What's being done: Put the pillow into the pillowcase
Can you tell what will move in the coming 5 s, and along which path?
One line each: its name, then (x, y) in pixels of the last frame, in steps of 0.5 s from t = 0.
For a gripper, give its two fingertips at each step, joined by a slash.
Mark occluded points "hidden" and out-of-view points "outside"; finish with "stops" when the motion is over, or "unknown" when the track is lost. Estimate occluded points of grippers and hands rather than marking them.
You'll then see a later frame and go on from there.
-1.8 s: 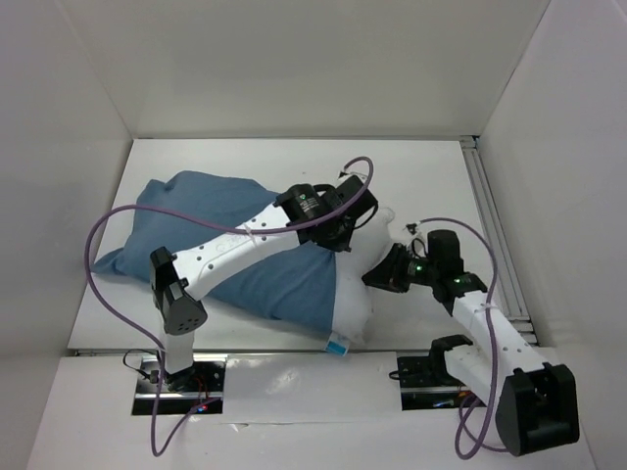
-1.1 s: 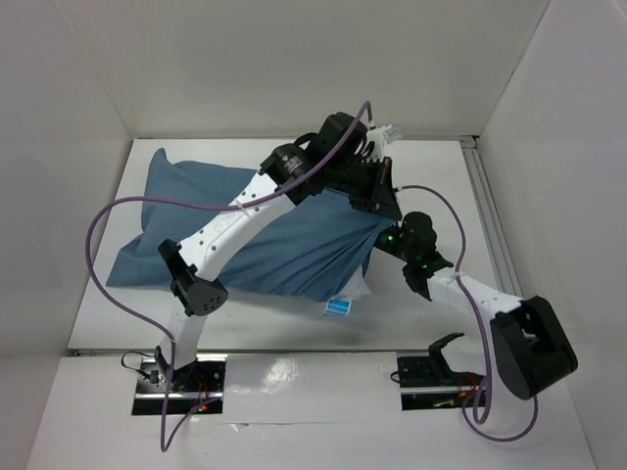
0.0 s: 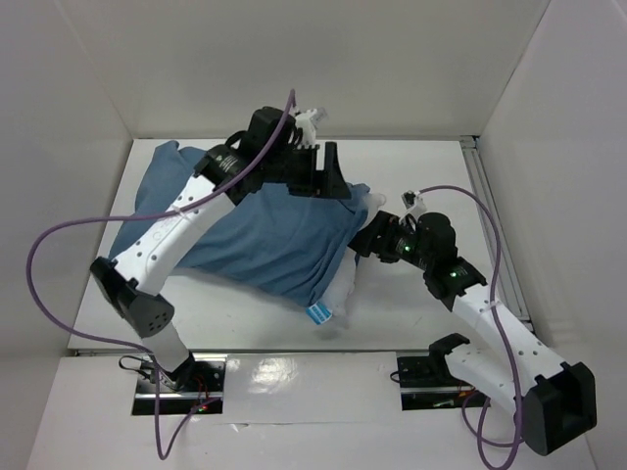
white pillow: (255, 229) (255, 229) (255, 229) (255, 229) (255, 229) (255, 229) (254, 228) (249, 221) hidden hidden (223, 213)
blue pillowcase: (245, 222) (245, 222) (245, 222) (245, 222) (245, 222) (245, 222) (245, 222) (242, 218) (228, 215) (214, 213) (215, 211)
robot's left gripper: (326, 192)/(350, 194) (257, 250)/(286, 253) (245, 269)/(276, 271) (242, 285)/(272, 284) (295, 318)/(320, 331) (307, 299)/(325, 306) (318, 300)/(318, 300) (312, 307)/(312, 307) (334, 287)/(334, 287) (336, 226)/(336, 226) (332, 213)/(332, 213)
robot's right gripper: (345, 239)/(364, 243) (356, 256)/(382, 256) (343, 281)/(354, 269) (359, 272)/(384, 273) (354, 282)/(377, 284) (355, 289)/(375, 291) (337, 303)/(353, 301) (343, 258)/(343, 258) (314, 255)/(314, 255) (308, 239)/(321, 239) (344, 230)/(367, 233)

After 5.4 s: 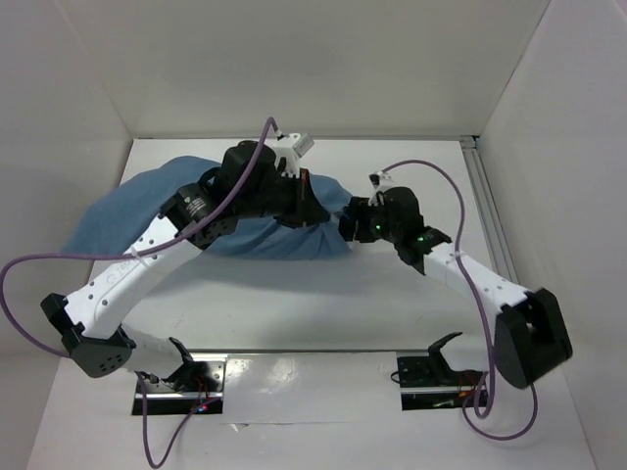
blue pillowcase: (214, 211) (240, 213) (266, 209) (280, 201) (280, 201) (275, 197) (270, 196) (246, 222) (220, 246) (220, 246) (278, 228)
robot's left gripper: (329, 216)/(329, 216) (361, 150)/(361, 150) (350, 181)/(373, 182) (331, 248)/(358, 262) (305, 277)/(326, 286) (318, 281)/(318, 281) (353, 260)/(353, 260) (375, 276)/(375, 276) (289, 204)/(317, 208) (163, 247)/(191, 231) (229, 255)/(251, 249)
robot's right gripper: (332, 228)/(346, 227) (333, 229)/(334, 229) (369, 221)/(379, 234) (404, 231)/(419, 246) (394, 257)/(410, 271) (345, 278)/(357, 285) (326, 227)/(326, 227) (312, 251)/(312, 251) (373, 216)/(395, 230) (292, 230)/(321, 225) (347, 216)/(347, 216)

